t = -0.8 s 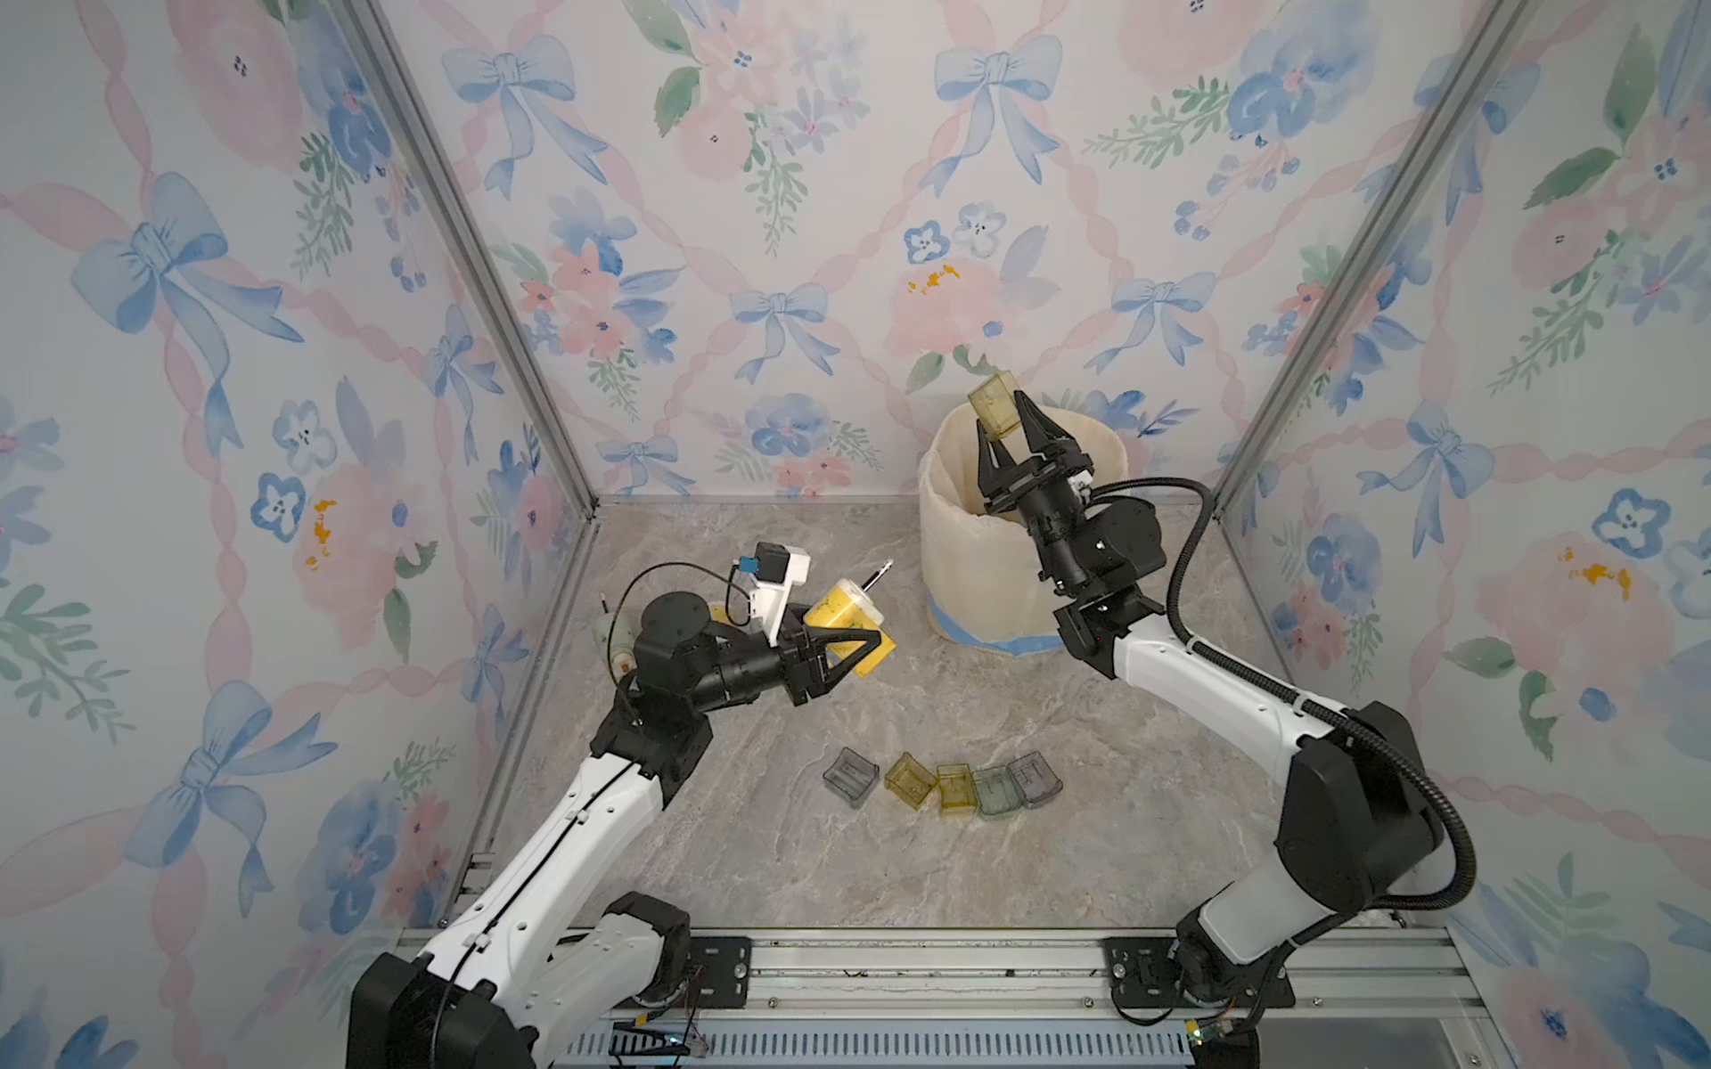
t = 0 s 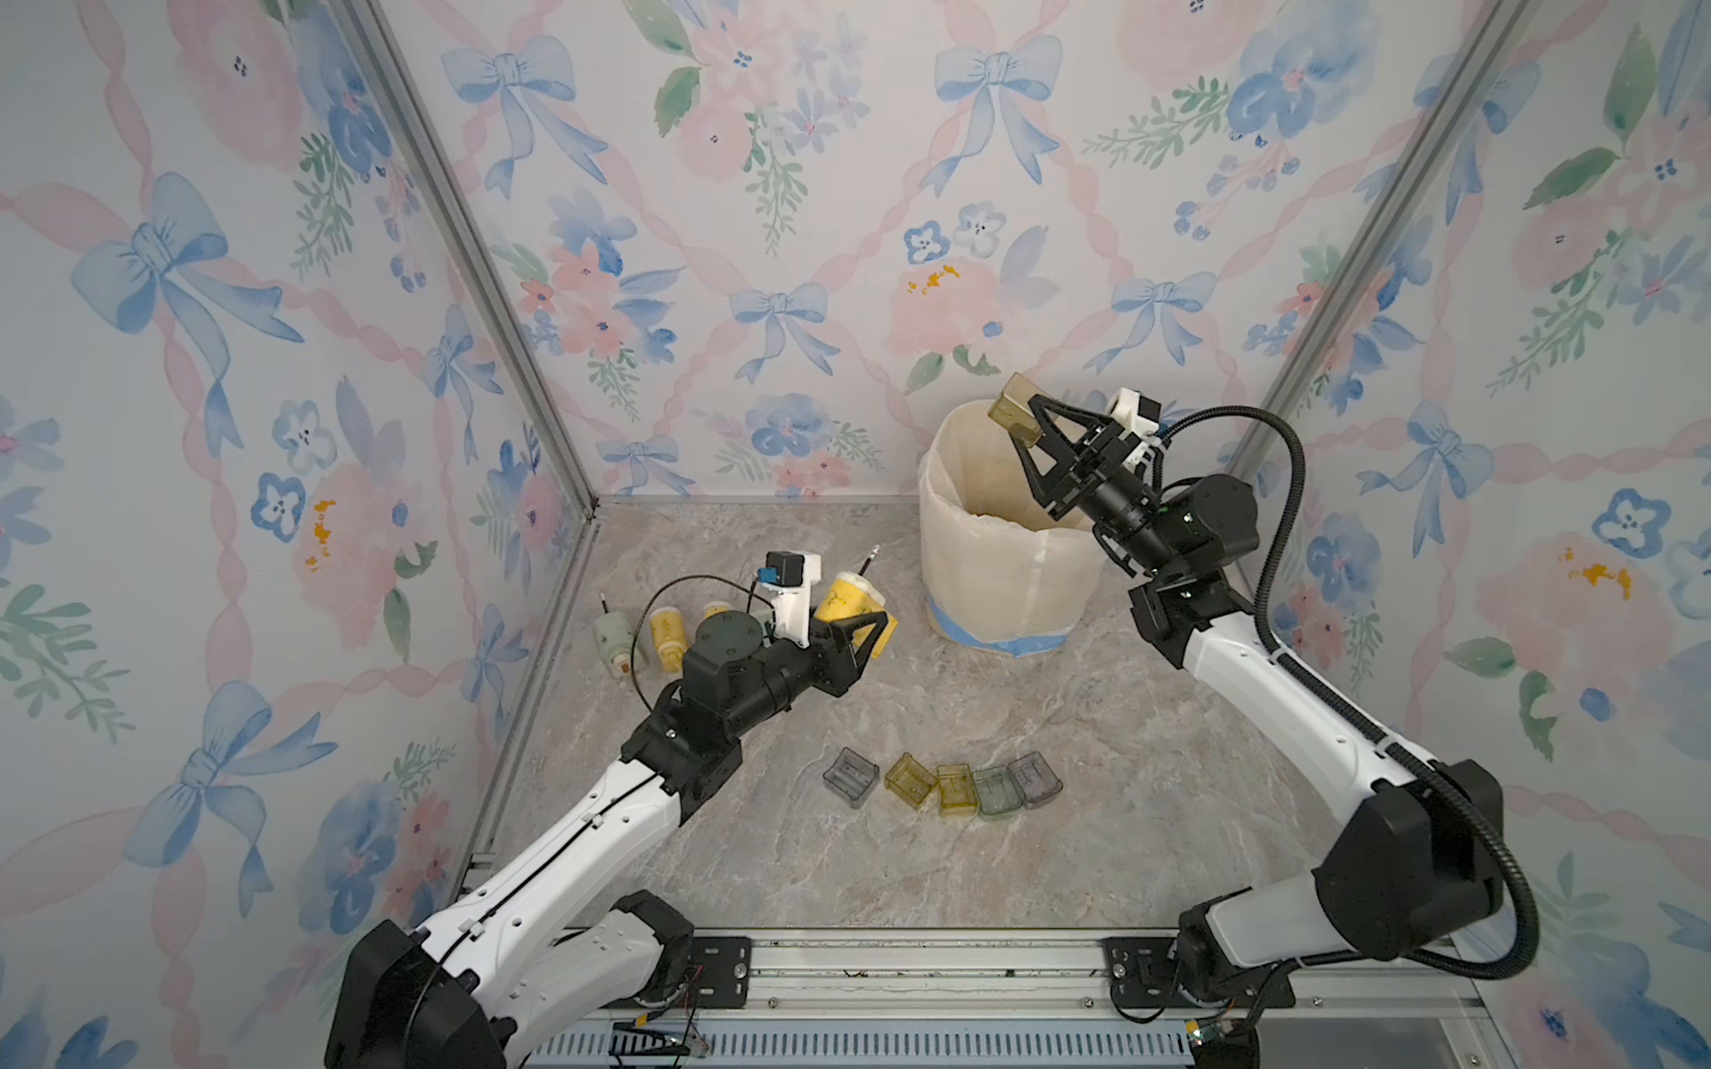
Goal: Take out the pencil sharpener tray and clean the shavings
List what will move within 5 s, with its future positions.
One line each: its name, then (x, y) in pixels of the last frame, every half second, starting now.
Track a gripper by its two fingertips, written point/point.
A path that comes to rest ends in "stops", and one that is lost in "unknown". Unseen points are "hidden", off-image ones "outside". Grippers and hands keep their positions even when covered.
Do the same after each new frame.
translucent yellow shavings tray: (1019, 409) (1027, 460) (1072, 548) (1110, 644) (1128, 716) (1117, 740) (1096, 740) stops
robot's right gripper: (1034, 400)/(1015, 425) (1034, 460)/(1036, 475) (1067, 552)/(1089, 553) (1096, 669)/(1128, 669) (1110, 718)/(1141, 725) (1100, 738)/(1130, 750) (1080, 738)/(1109, 750) (1074, 738)/(1104, 750) (1066, 742)/(1098, 754) (1062, 736)/(1107, 754) (1079, 714)/(1118, 734)

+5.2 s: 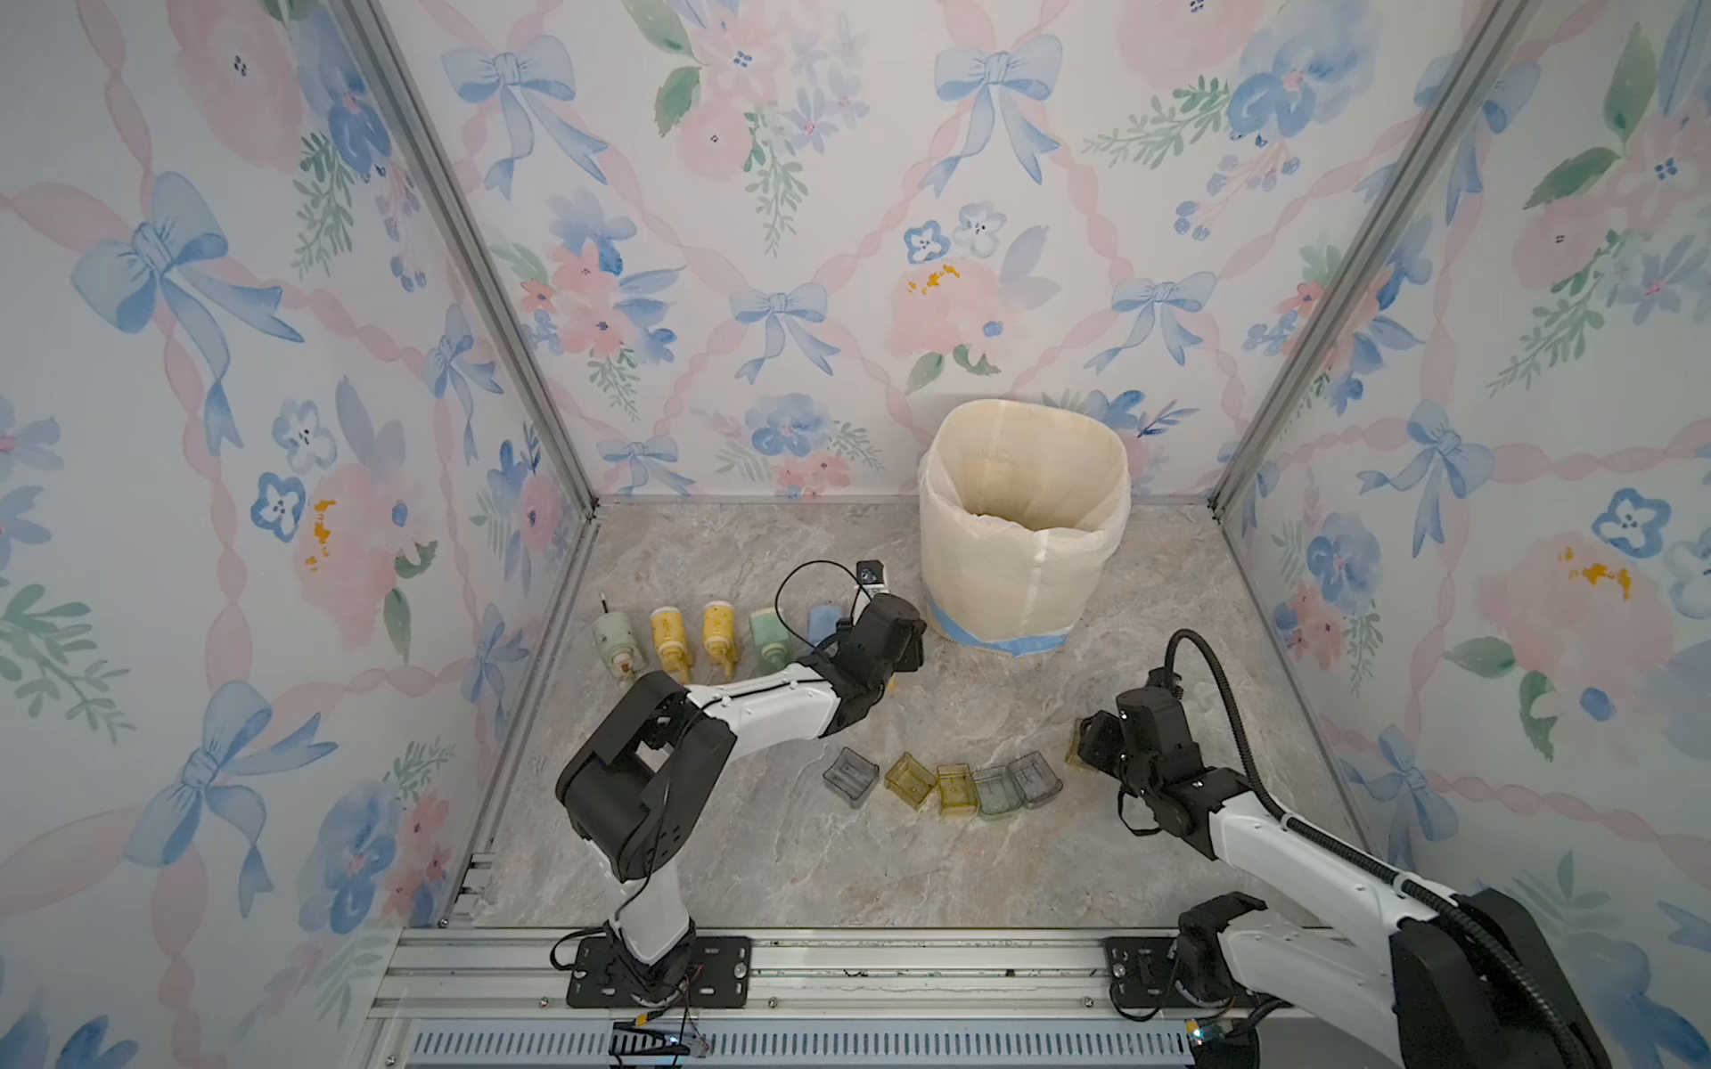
robot's left gripper: (868, 623)/(912, 622) (863, 620)/(909, 619) (854, 604)/(902, 603) (841, 602)/(892, 602) (825, 601)/(893, 602) (732, 588)/(805, 578) (631, 629)/(702, 612) (636, 642)/(701, 627) (667, 652)/(733, 649) (664, 652)/(733, 645) (653, 651)/(721, 642)
robot's right gripper: (1084, 724)/(1112, 739) (1081, 741)/(1094, 748) (1074, 744)/(1086, 748) (1084, 774)/(1097, 777) (1071, 751)/(1113, 759) (1103, 678)/(1175, 689) (1145, 639)/(1223, 659) (1158, 647)/(1233, 671) (1141, 655)/(1213, 674) (1113, 637)/(1182, 646) (1116, 637)/(1185, 646)

